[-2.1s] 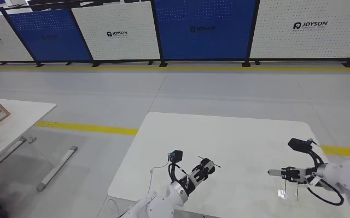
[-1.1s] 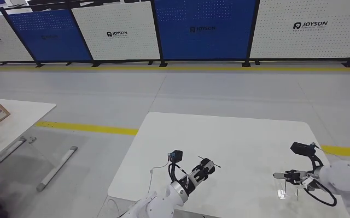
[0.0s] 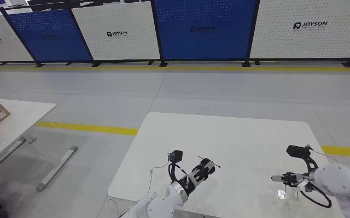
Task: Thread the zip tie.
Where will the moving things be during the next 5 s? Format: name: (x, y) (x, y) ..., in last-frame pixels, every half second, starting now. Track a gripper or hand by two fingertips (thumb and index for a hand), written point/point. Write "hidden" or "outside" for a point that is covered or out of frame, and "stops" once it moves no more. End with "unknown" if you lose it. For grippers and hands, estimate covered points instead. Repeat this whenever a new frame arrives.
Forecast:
black zip tie: (285, 184) (285, 184) (285, 184) (285, 184) (285, 184) (286, 182) (290, 179) (290, 172) (286, 171) (279, 166) (275, 169)
robot's right gripper: (271, 178)/(306, 185) (283, 182)/(300, 186) (283, 183)/(294, 186) (282, 182)/(291, 184) (281, 182)/(286, 184) (285, 182)/(285, 182) (289, 178)/(289, 178) (288, 175)/(288, 175) (284, 169)/(284, 169) (277, 163)/(277, 163) (272, 166)/(272, 166)

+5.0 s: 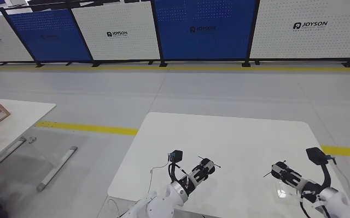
black zip tie: (209, 162) (209, 162) (209, 162) (211, 162) (216, 162) (221, 162) (224, 164) (229, 163) (215, 159) stops
black zip tie: (275, 169) (272, 168) (269, 166) (273, 165) (278, 166) (283, 166) (283, 166) (283, 166) (283, 166) (270, 171) (264, 170)
robot's left gripper: (214, 161)/(214, 161) (214, 161)/(214, 161) (214, 161)/(214, 161) (214, 161)/(214, 161) (212, 157)/(213, 157) (227, 162)/(227, 163) (229, 164)/(230, 164) (234, 164)/(234, 164) (219, 159)/(220, 159) stops
robot's right gripper: (272, 166)/(272, 166) (271, 165)/(272, 166) (265, 163)/(265, 163) (278, 160)/(279, 160) (280, 162)/(280, 162) (280, 162)/(280, 162) (280, 162)/(280, 162) (280, 162)/(280, 162) (280, 162)/(280, 162) (267, 167)/(267, 167) (263, 166)/(263, 166)

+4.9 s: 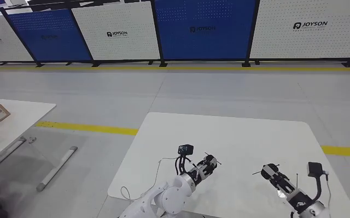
black zip tie: (266, 169) (255, 172) (259, 173) (251, 166) (247, 163) (245, 163) (241, 163) (239, 164) stops
robot's right gripper: (263, 166)/(263, 166) (253, 168)/(253, 168) (257, 169)/(257, 169) (247, 164)/(247, 164) (246, 159)/(246, 159) (242, 160)/(242, 160) (240, 159)/(240, 159) (237, 161)/(237, 161) stops

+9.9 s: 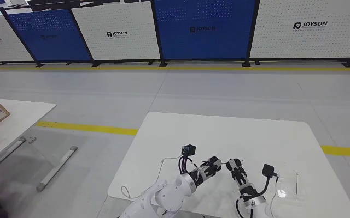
black zip tie: (212, 162) (212, 162) (213, 162) (215, 161) (215, 161) (215, 160) (214, 160) (211, 157) (208, 154) (208, 153) (211, 153)
black zip tie: (231, 162) (231, 162) (232, 162) (232, 162) (232, 162) (232, 162) (231, 161) (229, 158) (227, 154) (227, 152) (231, 152)
robot's left gripper: (222, 160)/(222, 160) (221, 160)/(223, 160) (222, 160)/(222, 160) (216, 160)/(226, 159) (222, 160)/(222, 160) (223, 161)/(223, 161) (218, 159)/(222, 159) (221, 159)/(221, 159) (211, 150)/(212, 150) (214, 151)/(214, 151) (216, 150)/(216, 150)
robot's right gripper: (230, 159)/(230, 159) (230, 159)/(230, 159) (230, 158)/(230, 159) (232, 158)/(232, 158) (230, 158)/(230, 158) (229, 158)/(230, 158) (231, 158)/(231, 158) (228, 159)/(228, 160) (229, 160)/(237, 166) (230, 161)/(240, 167) (228, 166)/(245, 167)

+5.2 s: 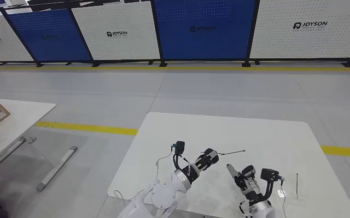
black zip tie: (212, 153) (215, 154) (215, 154) (217, 155) (218, 156) (219, 158) (219, 158) (221, 158) stops
black zip tie: (232, 153) (236, 155) (236, 153) (237, 155) (238, 156) (240, 158) (240, 158) (236, 159) (234, 161) (230, 162) (226, 162)
robot's left gripper: (217, 151)/(217, 151) (220, 152)/(221, 152) (220, 151)/(220, 151) (221, 152)/(222, 152) (223, 154)/(223, 154) (224, 156)/(224, 155) (225, 156)/(225, 156) (225, 156)/(225, 156) (228, 157)/(228, 157) stops
robot's right gripper: (227, 165)/(246, 167) (222, 165)/(242, 167) (222, 163)/(243, 165) (218, 163)/(235, 163) (223, 160)/(229, 160) (223, 159)/(229, 159) (224, 159)/(228, 159) (226, 159)/(227, 159) (224, 160)/(224, 160) (221, 161)/(221, 161) (221, 161)/(221, 161)

